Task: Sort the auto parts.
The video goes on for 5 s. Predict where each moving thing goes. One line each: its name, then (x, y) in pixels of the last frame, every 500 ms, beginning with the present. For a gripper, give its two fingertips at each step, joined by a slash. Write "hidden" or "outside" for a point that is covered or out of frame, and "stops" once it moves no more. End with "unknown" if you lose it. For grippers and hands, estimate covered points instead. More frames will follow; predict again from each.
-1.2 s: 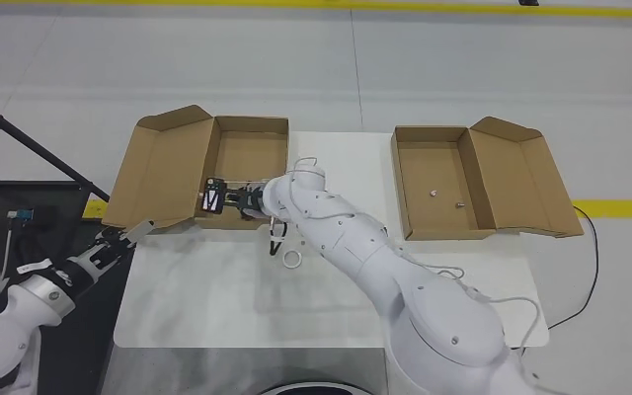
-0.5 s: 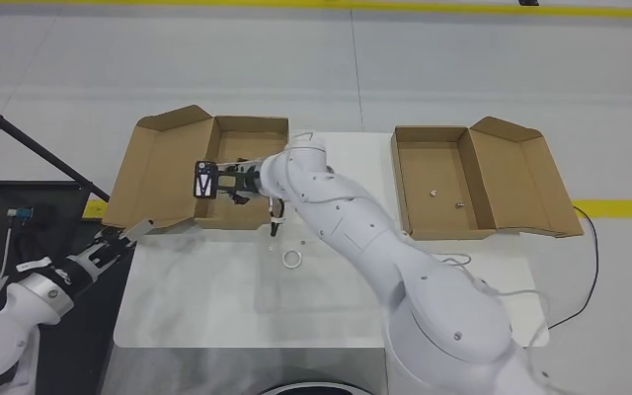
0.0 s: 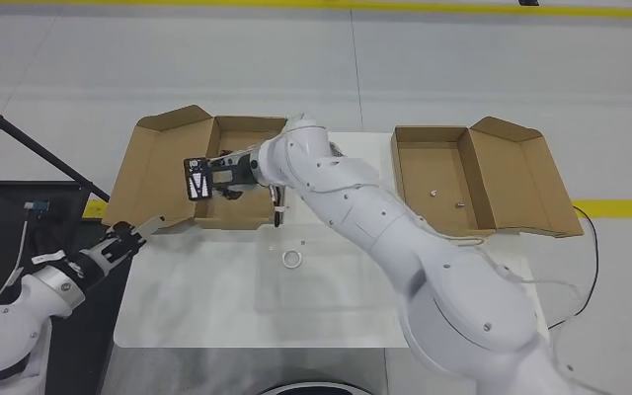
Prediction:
white ring: (292, 259) (292, 259) (292, 259) (292, 259) (292, 259) (292, 259) hidden (290, 257) (289, 257) (288, 259) (283, 247)
robot's right gripper: (207, 196)/(203, 163) (218, 221)/(206, 175) (252, 282)/(233, 210) (254, 282)/(238, 211) (258, 277)/(247, 220) (265, 277)/(258, 231) (283, 274)/(281, 243) (288, 266)/(289, 240) (284, 263)/(286, 241) (281, 263)/(282, 239) (288, 262)/(288, 245)

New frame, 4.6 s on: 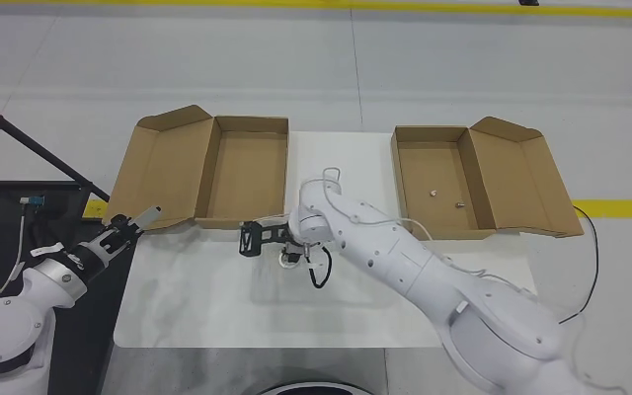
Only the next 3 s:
white ring: (287, 260) (281, 244) (275, 229) (274, 198) (262, 190) (263, 190) (263, 183)
robot's right gripper: (284, 261)/(285, 238) (288, 259)/(288, 251) (274, 221)/(274, 221) (274, 188)/(274, 187) (262, 180)/(262, 179) (252, 196)/(262, 171) (238, 173)/(250, 136)

